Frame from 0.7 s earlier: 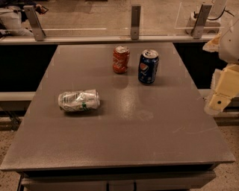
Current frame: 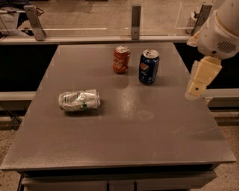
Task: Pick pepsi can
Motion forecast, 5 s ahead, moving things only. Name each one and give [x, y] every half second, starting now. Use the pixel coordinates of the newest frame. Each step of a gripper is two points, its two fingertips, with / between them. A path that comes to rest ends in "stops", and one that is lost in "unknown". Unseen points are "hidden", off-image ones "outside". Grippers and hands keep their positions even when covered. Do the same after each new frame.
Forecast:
blue Pepsi can: [148, 67] [148, 67] [148, 67] [148, 67] [147, 68] [146, 69] [145, 68] [144, 68] [142, 70] stops
robot gripper: [190, 97]/[187, 43] [172, 88]/[172, 41] [155, 79]/[156, 38] [152, 75]/[153, 48] [150, 72]/[151, 53] [150, 71]/[151, 53] [149, 70]/[150, 53] [149, 71]/[150, 53] [148, 72]/[148, 54] [149, 76]/[147, 51] [149, 80]/[145, 44]

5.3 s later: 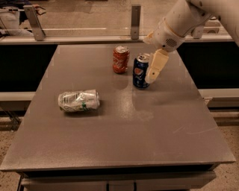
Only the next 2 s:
blue Pepsi can: [143, 71] [143, 71] [140, 69] [142, 64] [145, 60]
robot gripper: [149, 81]/[144, 40] [141, 78]/[137, 52] [137, 73]/[133, 56] [139, 67]/[135, 50] [142, 62]/[137, 46]

